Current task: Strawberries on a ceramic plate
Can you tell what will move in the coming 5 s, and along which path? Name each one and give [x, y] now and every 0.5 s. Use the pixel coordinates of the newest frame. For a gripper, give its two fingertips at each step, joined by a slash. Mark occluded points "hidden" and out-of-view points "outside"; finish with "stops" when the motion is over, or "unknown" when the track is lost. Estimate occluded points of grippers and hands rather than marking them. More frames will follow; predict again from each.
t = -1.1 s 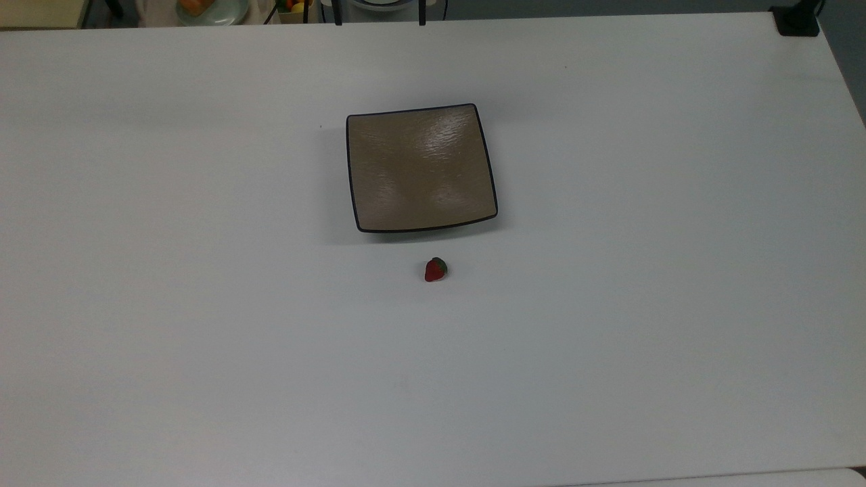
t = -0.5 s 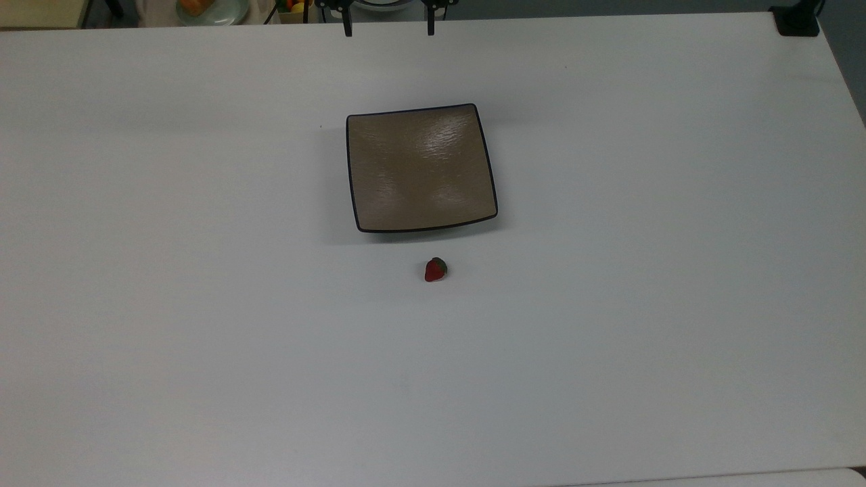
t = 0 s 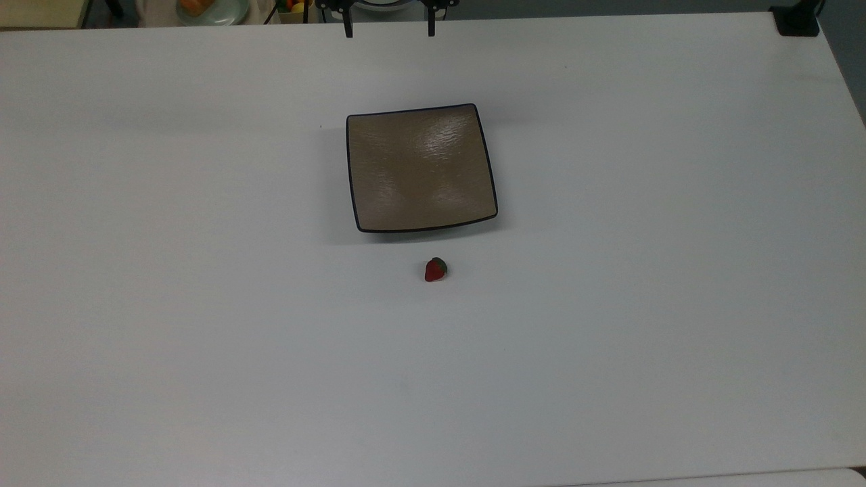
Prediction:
red strawberry: [436, 269] [436, 269] [436, 269] [436, 269] [436, 269] [436, 269] [436, 269] [431, 270] [424, 271] [424, 264] [422, 232]
gripper: [353, 32]/[427, 31] [363, 74]/[437, 72] [364, 139]/[437, 136] [368, 209]/[436, 208] [383, 248]/[447, 246] [399, 268]/[460, 264] [398, 270]/[455, 266] [401, 274]/[448, 270] [414, 276]/[435, 274] [415, 276]/[436, 274] [410, 234]/[434, 233]

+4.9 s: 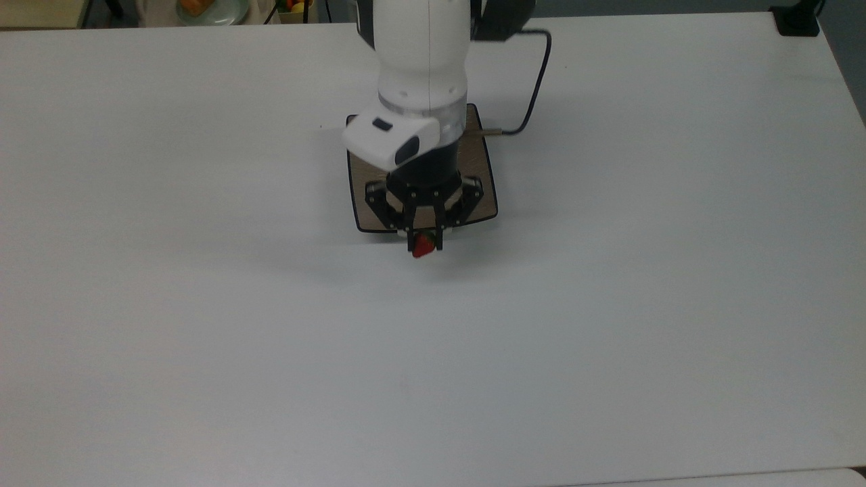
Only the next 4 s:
red strawberry: [424, 245] [409, 138] [406, 101] [413, 120] [416, 155] [415, 169] [410, 177] stops
gripper: [412, 246]/[435, 245] [397, 139]/[422, 139] [394, 99]/[416, 97] [404, 125]/[424, 122] [408, 162]/[428, 159] [401, 168]/[440, 163] [413, 136]/[478, 131] [384, 30]/[458, 33] [369, 39]/[444, 39]

